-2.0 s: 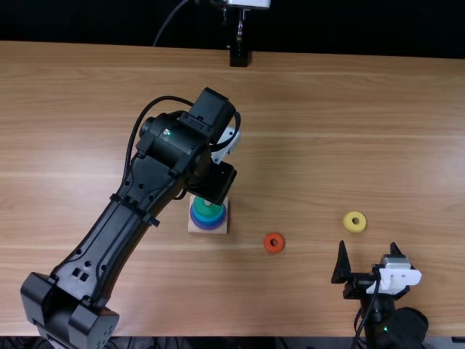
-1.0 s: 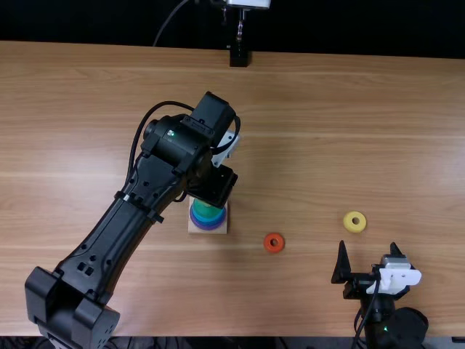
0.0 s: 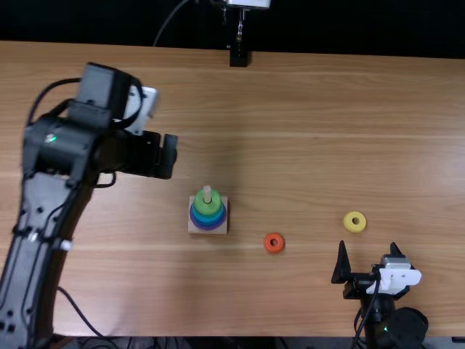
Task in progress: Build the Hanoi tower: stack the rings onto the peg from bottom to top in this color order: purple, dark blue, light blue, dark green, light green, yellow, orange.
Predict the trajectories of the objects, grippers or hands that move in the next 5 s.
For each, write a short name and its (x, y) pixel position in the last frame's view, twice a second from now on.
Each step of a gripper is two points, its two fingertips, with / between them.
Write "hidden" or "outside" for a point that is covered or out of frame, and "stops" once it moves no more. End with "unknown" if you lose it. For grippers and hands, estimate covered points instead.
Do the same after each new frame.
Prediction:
robot's left gripper: (124, 148)/(174, 155) (70, 130)/(126, 136) (46, 206)/(101, 202) (58, 238)/(108, 235) (63, 243)/(113, 240) stops
robot's right gripper: (342, 242)/(390, 243) (342, 242)/(390, 243) (342, 242)/(390, 243) (342, 242)/(390, 243) (342, 242)/(390, 243) (342, 242)/(390, 243) (342, 242)/(390, 243) (342, 242)/(390, 243) (342, 242)/(390, 243) (379, 239)/(436, 247) (386, 202)/(445, 208)

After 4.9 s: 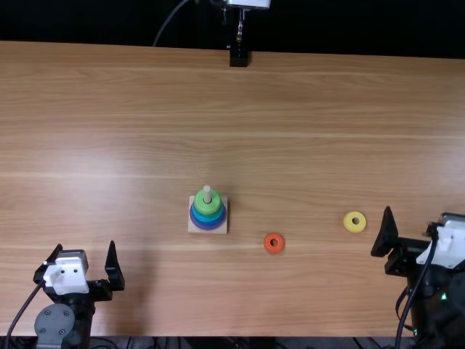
robot's right gripper: (387, 207)/(447, 214) (356, 186)/(407, 188) (338, 197)/(383, 203) (332, 207)/(374, 213) (329, 212)/(370, 218) (332, 214)/(363, 218) (338, 194)/(360, 198) (296, 195)/(320, 191) (263, 184)/(287, 176) (224, 181)/(248, 168) (202, 184)/(224, 170)

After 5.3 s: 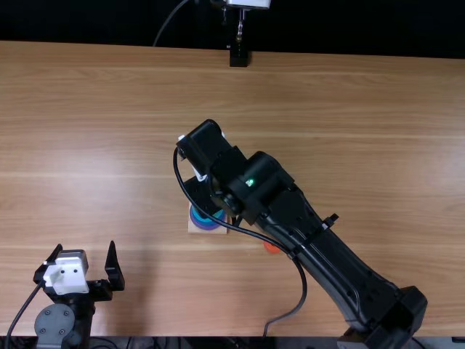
robot's right gripper: (192, 192)/(214, 178) (190, 194)/(212, 179) (190, 198)/(212, 183) (179, 195)/(214, 174) (205, 148)/(252, 134) (252, 206)/(298, 199) (265, 250)/(306, 230) (258, 244)/(297, 223) (254, 245)/(291, 225) (247, 239)/(283, 219) (254, 255)/(289, 234)

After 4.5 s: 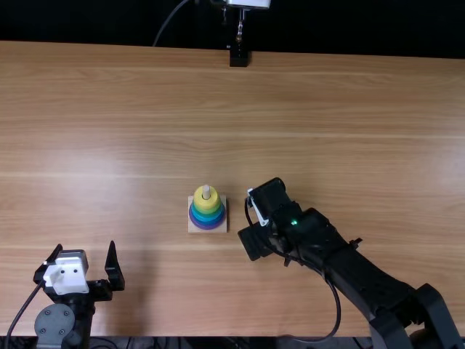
robot's right gripper: (247, 239)/(283, 219) (254, 255)/(289, 234) (258, 253)/(285, 237) (263, 247)/(279, 238) (250, 218)/(268, 206) (230, 205)/(248, 192) (213, 198)/(231, 183) (200, 200)/(218, 185) (196, 198)/(214, 183) stops

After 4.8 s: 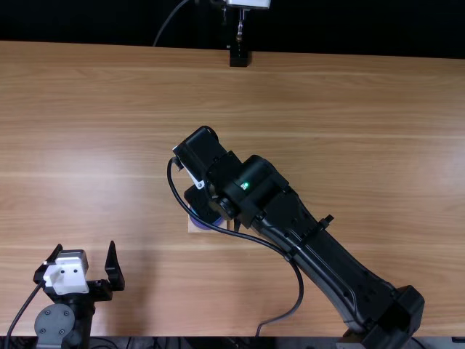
robot's right gripper: (196, 199)/(213, 184) (196, 201)/(213, 186) (201, 212)/(220, 195) (186, 202)/(218, 174) (257, 133)/(311, 114) (354, 160)/(414, 159) (355, 224)/(411, 222) (346, 233)/(398, 232) (338, 236)/(387, 234) (335, 241)/(382, 240) (335, 241)/(382, 240)

